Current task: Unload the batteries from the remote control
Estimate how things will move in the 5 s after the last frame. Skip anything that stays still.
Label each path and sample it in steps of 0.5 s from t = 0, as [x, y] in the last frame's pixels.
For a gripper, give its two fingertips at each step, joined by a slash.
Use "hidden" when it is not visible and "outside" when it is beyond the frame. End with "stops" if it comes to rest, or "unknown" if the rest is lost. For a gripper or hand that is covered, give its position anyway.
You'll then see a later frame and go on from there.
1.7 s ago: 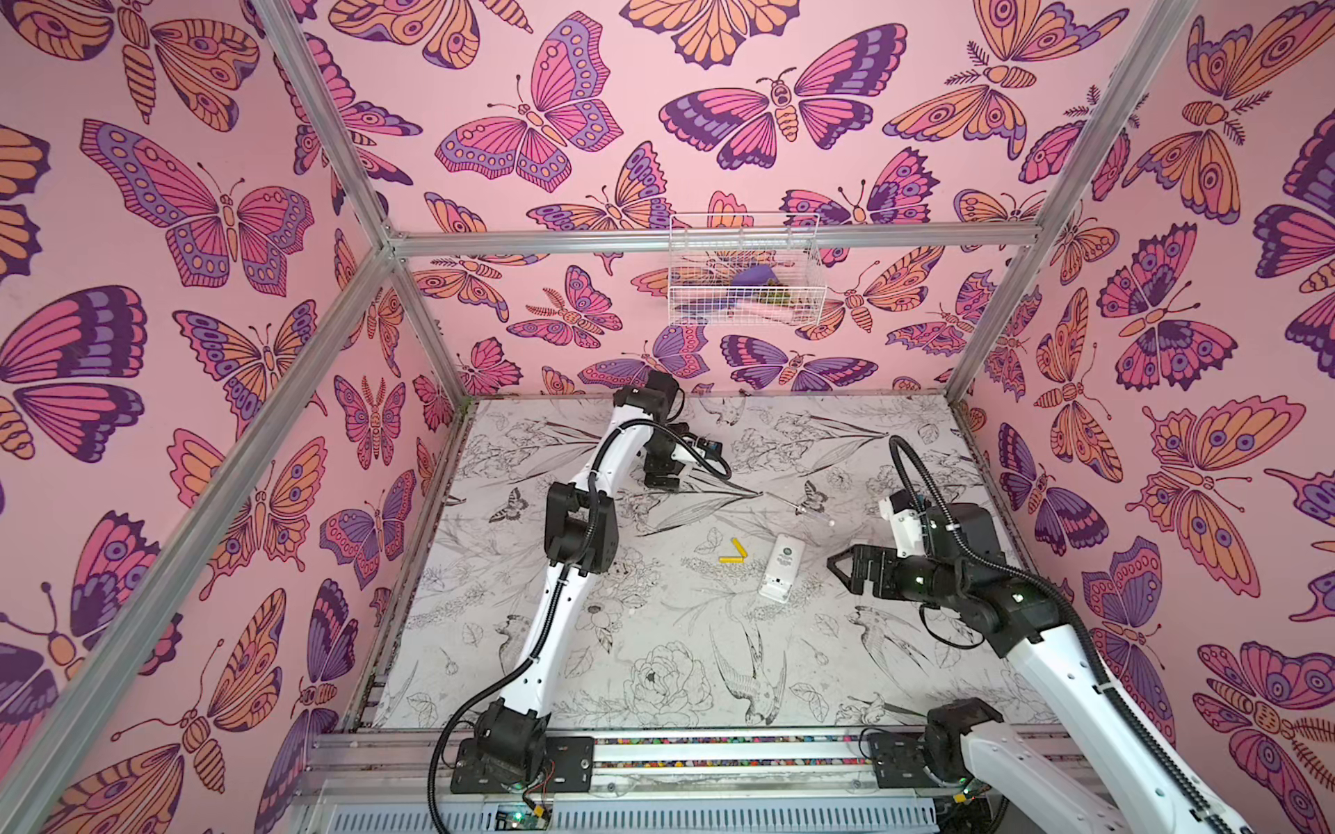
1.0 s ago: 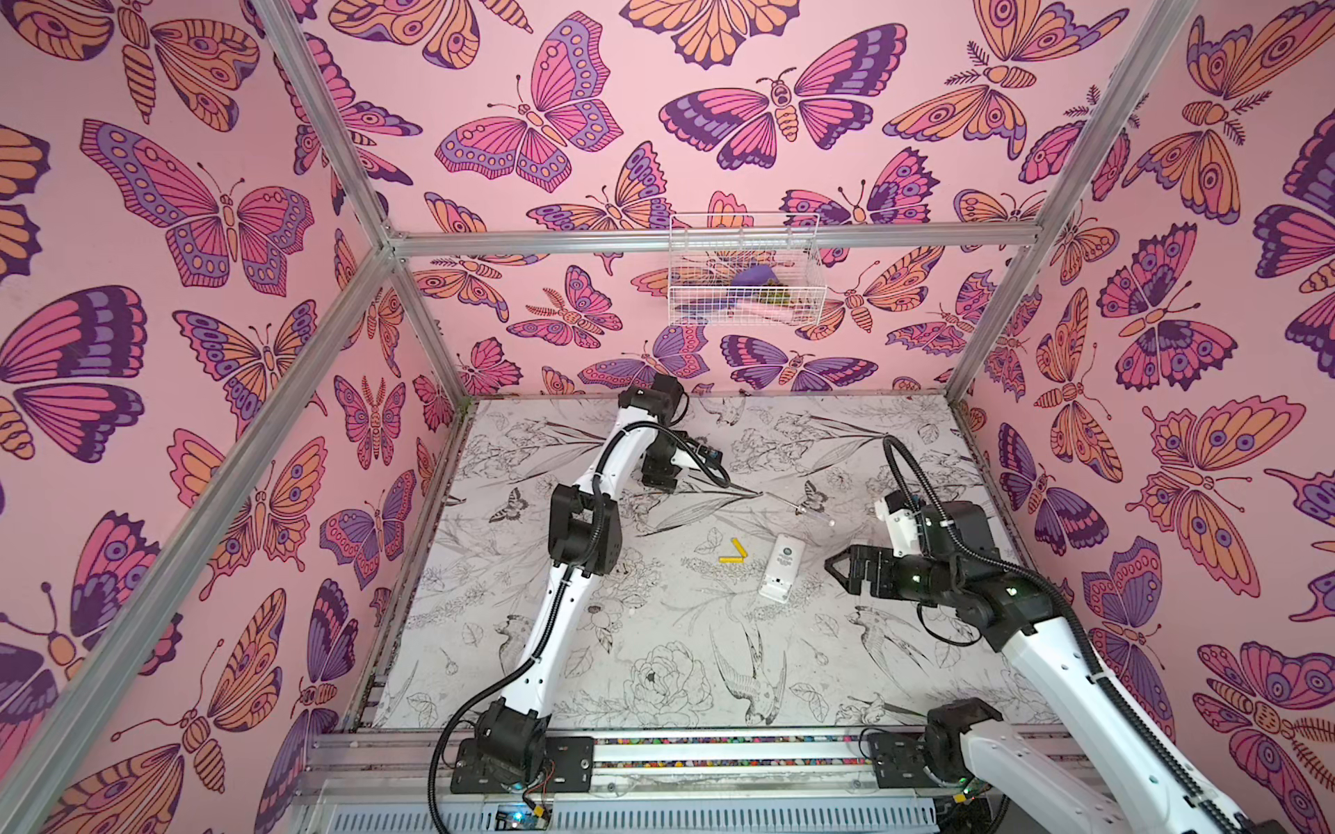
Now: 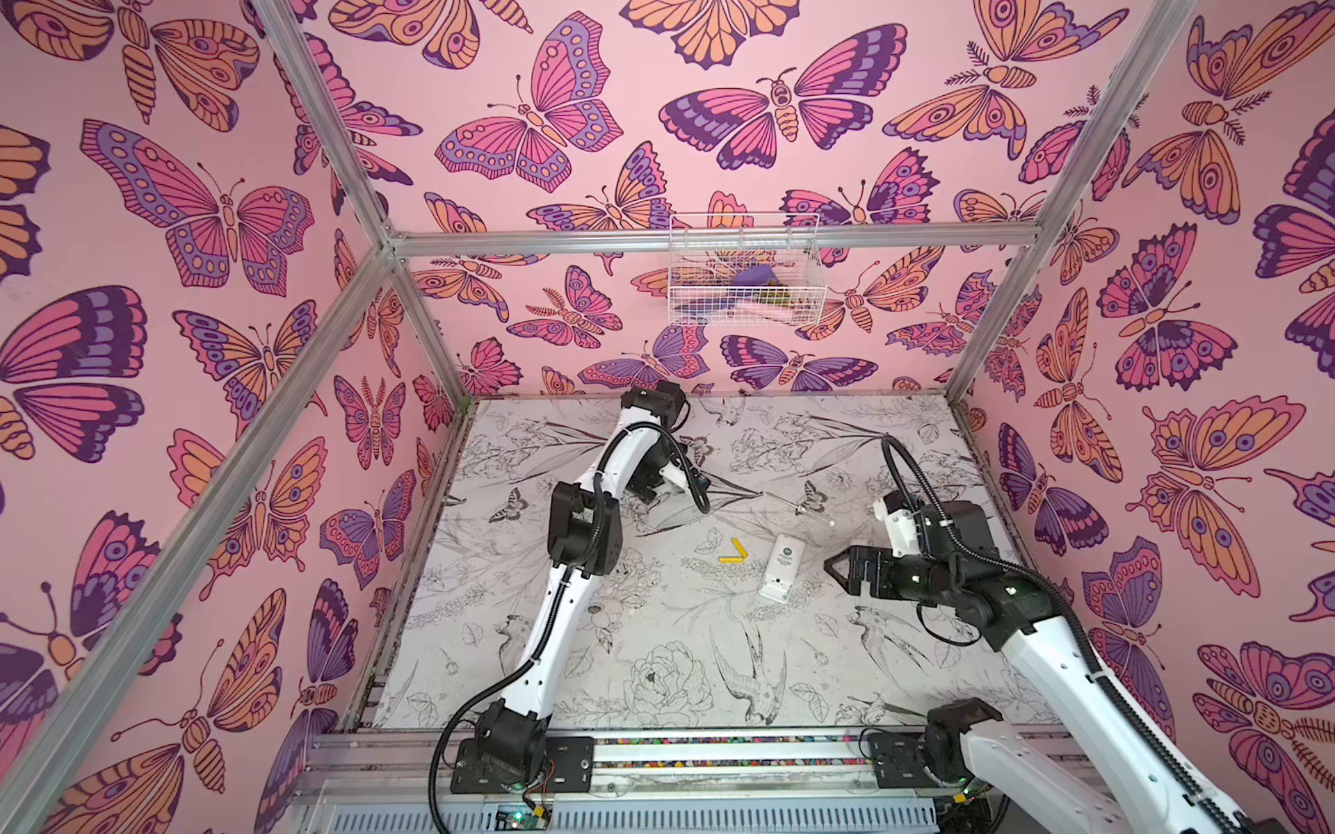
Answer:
white remote control: [659, 482] [659, 482] [665, 476] [689, 454] [702, 455] [702, 486] [704, 500] [705, 499] [705, 500] [714, 499] [743, 467]
left gripper: [636, 492]/[651, 502] [637, 486]/[651, 493] [647, 475]/[660, 478] [680, 452]/[695, 450] [706, 441]/[722, 434] [704, 465]/[719, 455] [697, 477]/[713, 466] [697, 477]/[713, 465] [695, 479]/[713, 465] [683, 483]/[717, 459] [664, 469]/[694, 446]
right gripper: [824, 561]/[849, 592] [823, 561]/[848, 592] [821, 558]/[848, 592] [820, 549]/[850, 590] [798, 537]/[829, 583] [752, 534]/[779, 580] [715, 530]/[740, 573] [702, 525]/[729, 566] [704, 523]/[725, 555] [714, 521]/[728, 541] [750, 490]/[763, 487]

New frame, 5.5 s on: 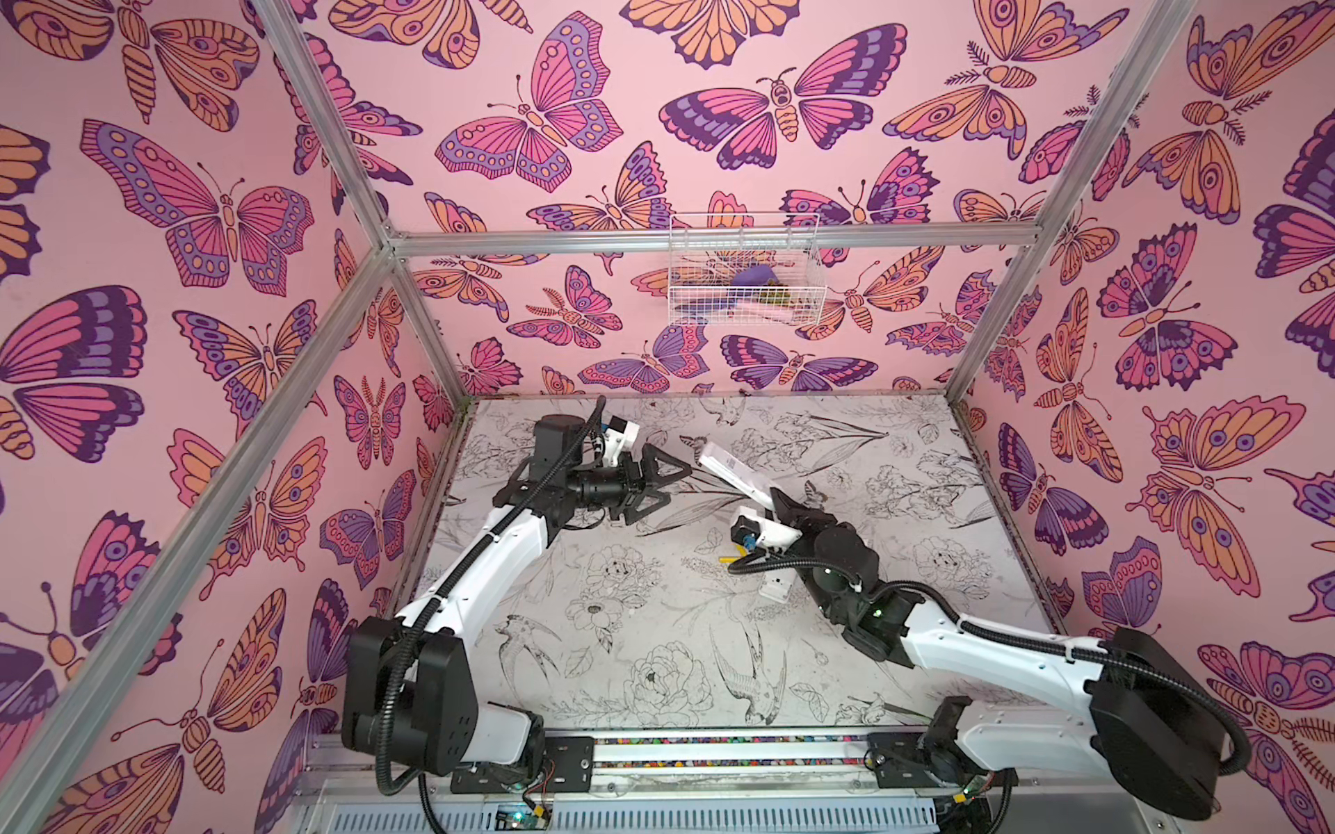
white remote control: [736, 477] [716, 489] [707, 488] [678, 480] [645, 498] [640, 515] stops
white battery cover: [759, 492] [741, 499] [734, 500] [706, 489] [674, 502] [667, 517] stops
left gripper: [670, 498]/[693, 469] [684, 498]/[702, 473] [680, 494]/[697, 480] [652, 489]/[669, 475] [624, 511]/[638, 496] [620, 525]/[634, 513] stops
right gripper: [763, 500]/[776, 488] [741, 510]/[747, 492] [734, 515]/[736, 494] [726, 528]/[738, 499] [693, 532]/[738, 498] [699, 511]/[715, 540] [686, 511]/[704, 536] [673, 511]/[693, 533] [664, 511]/[684, 529] stops

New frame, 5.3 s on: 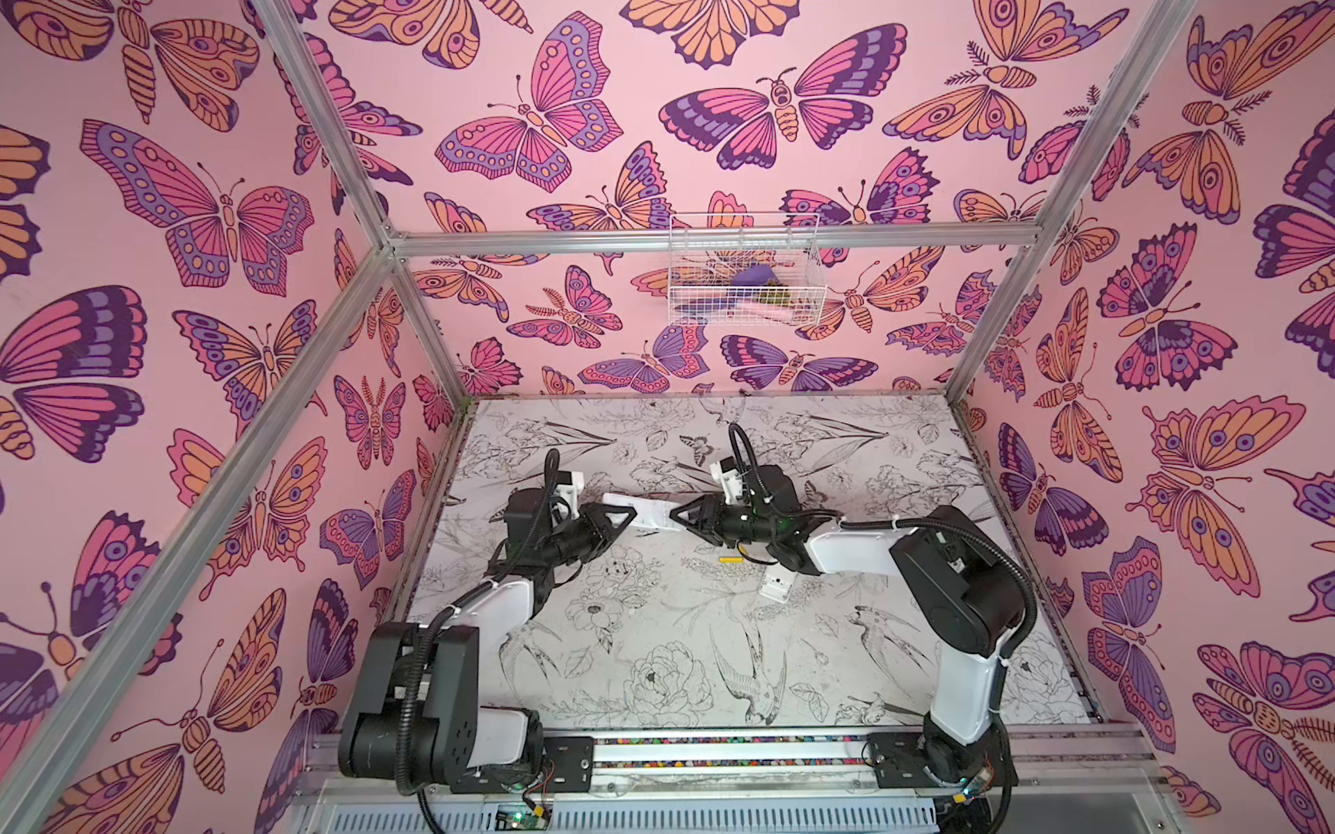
white remote control: [645, 513] [645, 515] [645, 519] [644, 522] [644, 528] [652, 542] [655, 552] [654, 558] stops
white battery cover: [672, 515] [674, 519] [674, 521] [676, 519] [695, 510] [744, 514] [799, 537] [834, 557] [837, 573] stops
left gripper: [624, 523]/[638, 511] [624, 525]/[636, 513] [622, 530]/[636, 517] [622, 533]/[637, 520] [626, 540]/[640, 528] [635, 550]/[648, 539] [637, 557]/[651, 547] [635, 563]/[649, 551] [629, 566]/[644, 550] [617, 562]/[632, 543] [610, 547]/[620, 526]
right gripper: [670, 513]/[680, 525] [674, 519]/[682, 528] [676, 517]/[682, 528] [677, 516]/[683, 527] [689, 513]/[695, 523] [735, 518]/[742, 526] [791, 538]/[798, 549] [828, 553]/[832, 566] [834, 565]/[835, 581] [828, 568]/[828, 585] [820, 545]/[821, 564]

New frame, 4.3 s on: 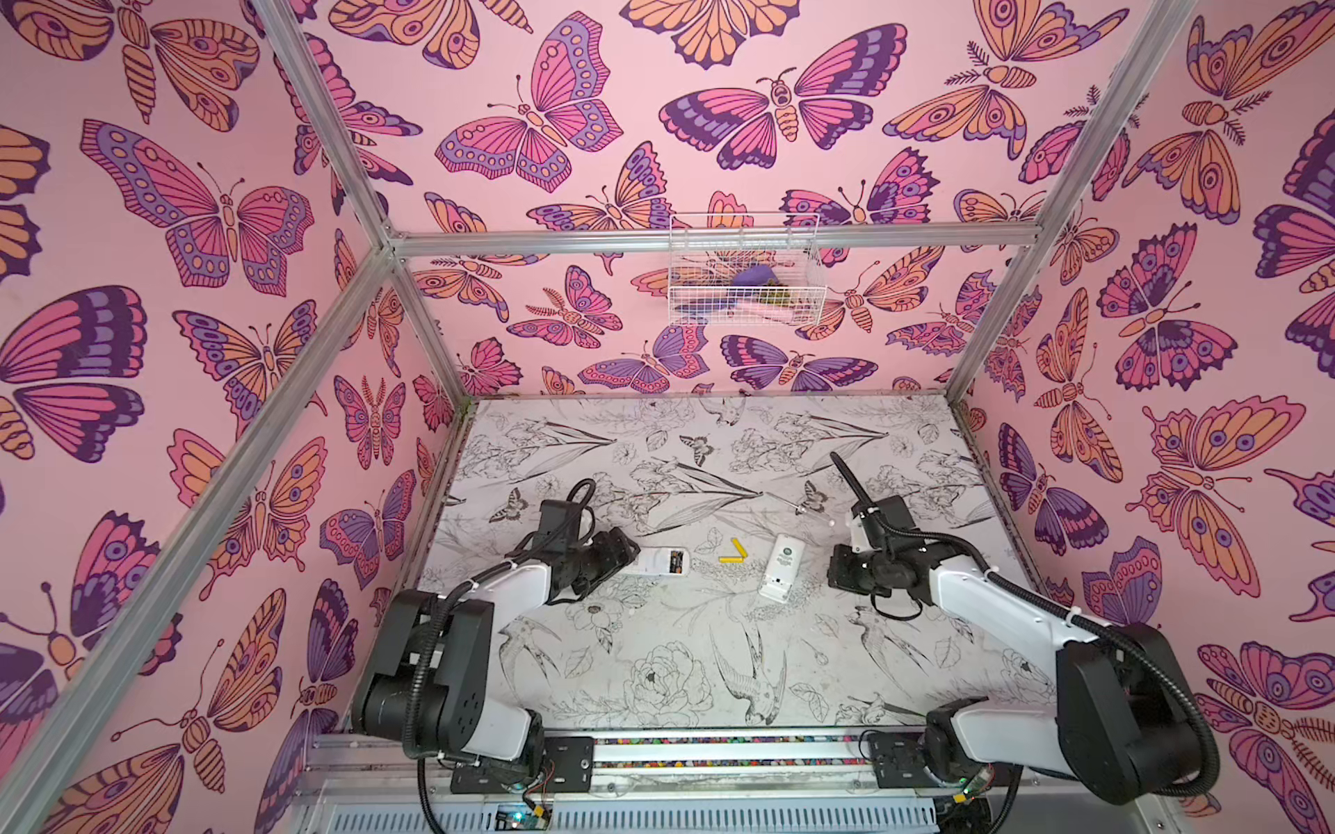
thin clear-handled screwdriver: [822, 517] [822, 517] [822, 517] [822, 517] [822, 517] [822, 517] [803, 505] [784, 484] [732, 515] [713, 536] [690, 528]
left gripper: [624, 565]/[640, 546] [607, 557]/[620, 538] [613, 532]/[622, 509] [617, 525]/[626, 505] [617, 546]/[634, 521] [617, 548]/[636, 519] [620, 548]/[642, 519] [624, 544]/[649, 517] [632, 534]/[657, 513] [647, 523]/[663, 513] [650, 532]/[662, 520]
right gripper: [830, 569]/[830, 586] [824, 565]/[824, 584] [814, 515]/[818, 534] [803, 509]/[816, 530] [807, 513]/[822, 532] [809, 517]/[824, 532] [808, 518]/[816, 528] [793, 500]/[799, 507] [741, 528]/[747, 536] [743, 559]/[749, 575] [717, 548]/[716, 567]

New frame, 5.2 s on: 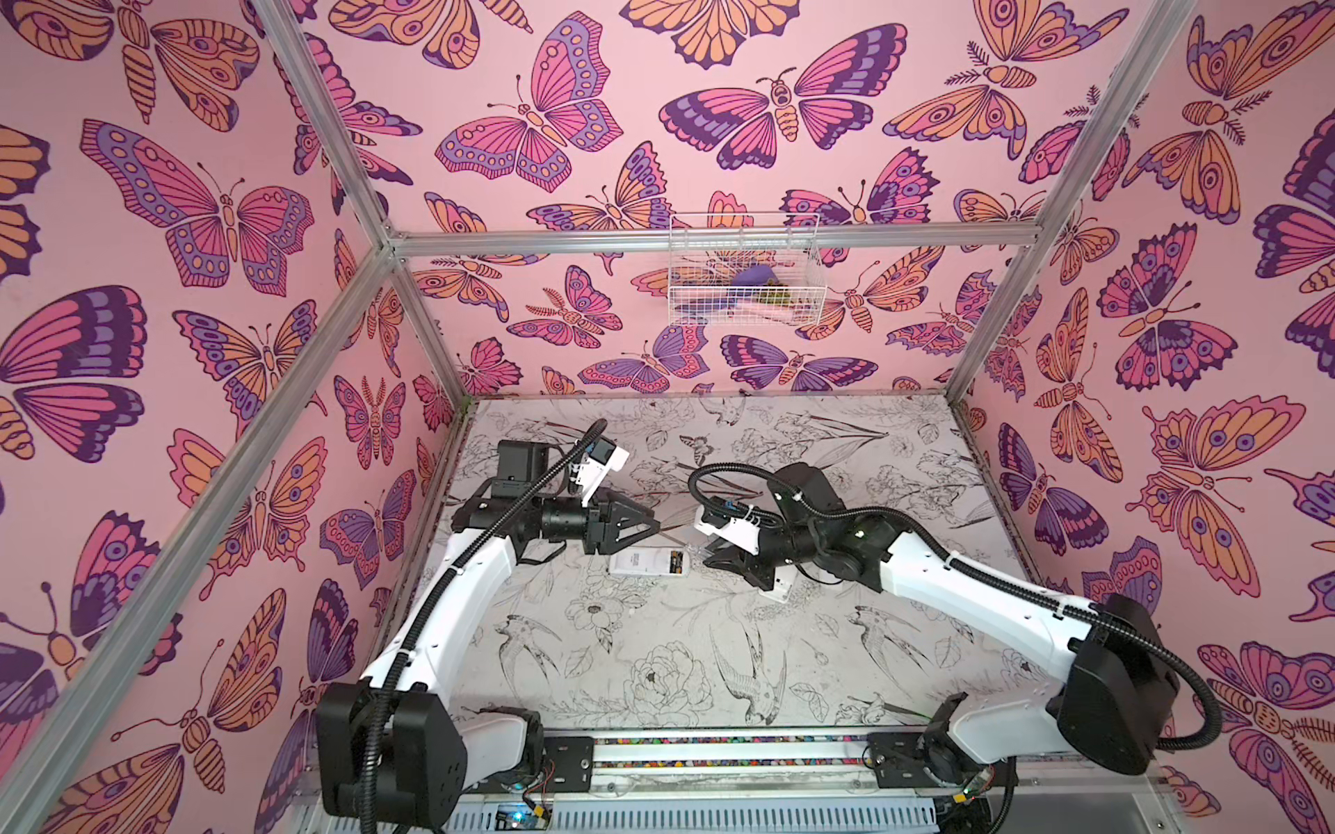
thin clear-handled screwdriver: [680, 525] [675, 527] [677, 517] [668, 498] [668, 487] [674, 485] [683, 491] [697, 498] [728, 509] [745, 530] [758, 543]
left gripper: [651, 536]/[661, 523] [658, 536]/[666, 527] [656, 524]/[662, 516] [642, 496]/[648, 490] [641, 483]/[647, 476] [649, 483]/[655, 477] [650, 476]/[657, 469] [646, 480]/[658, 469] [630, 531]/[661, 512] [616, 565]/[651, 550] [627, 572]/[640, 550]
right gripper: [707, 544]/[703, 563] [705, 546]/[701, 566] [718, 530]/[706, 564] [705, 517]/[727, 558] [691, 499]/[714, 532] [678, 490]/[691, 507] [684, 495]/[693, 506] [699, 501]/[705, 510] [730, 510]/[736, 520] [748, 532]/[754, 542] [763, 544]/[768, 554]

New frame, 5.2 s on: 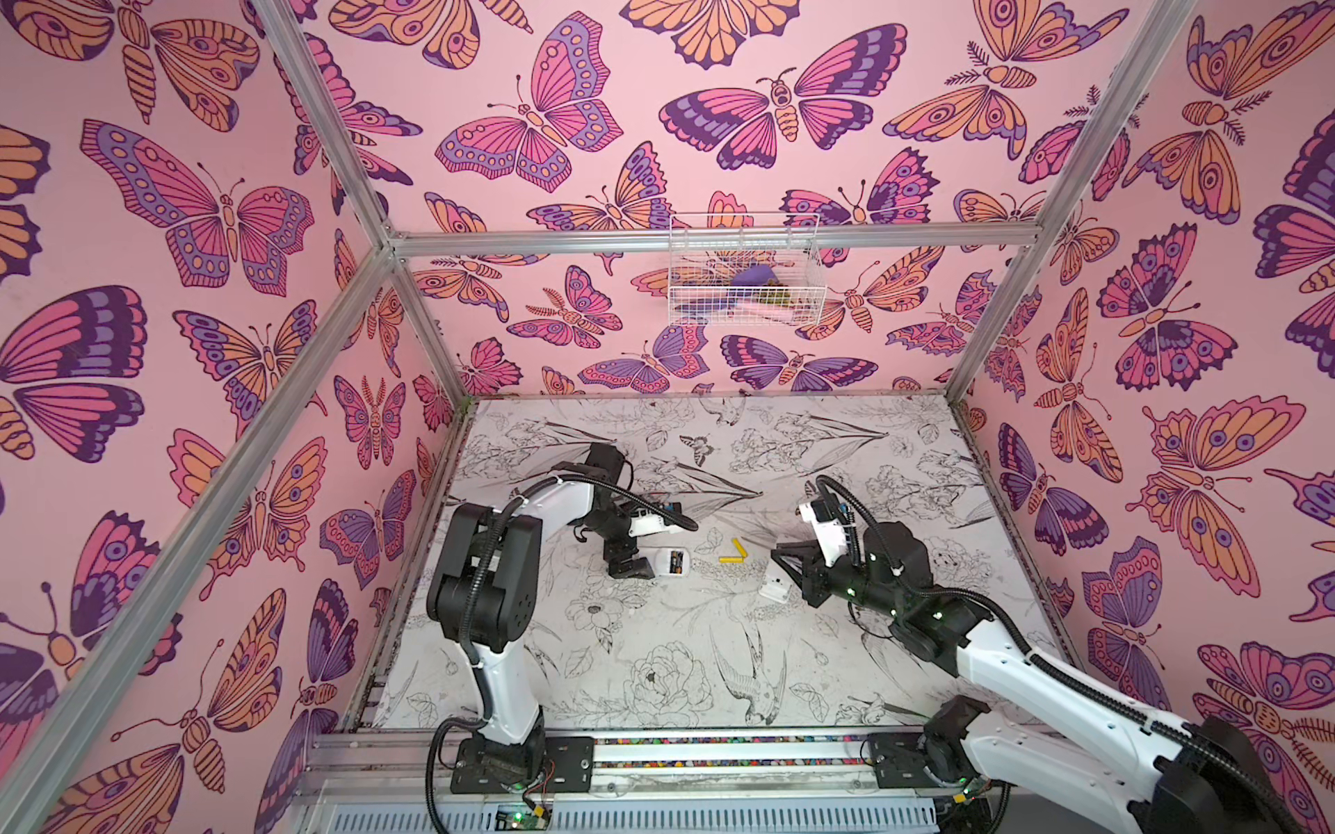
white remote control: [649, 561] [649, 565] [650, 589] [650, 610] stops
thin clear-handled screwdriver: [763, 548] [760, 554] [746, 570] [720, 588] [704, 593] stops
left gripper: [632, 575]/[636, 550] [635, 580]/[637, 556] [633, 600]/[636, 579] [633, 622]/[637, 600] stops
right gripper: [770, 548]/[774, 559] [767, 555]/[771, 565] [754, 569]/[757, 579] [727, 584]/[731, 593] [712, 589]/[716, 597] stops

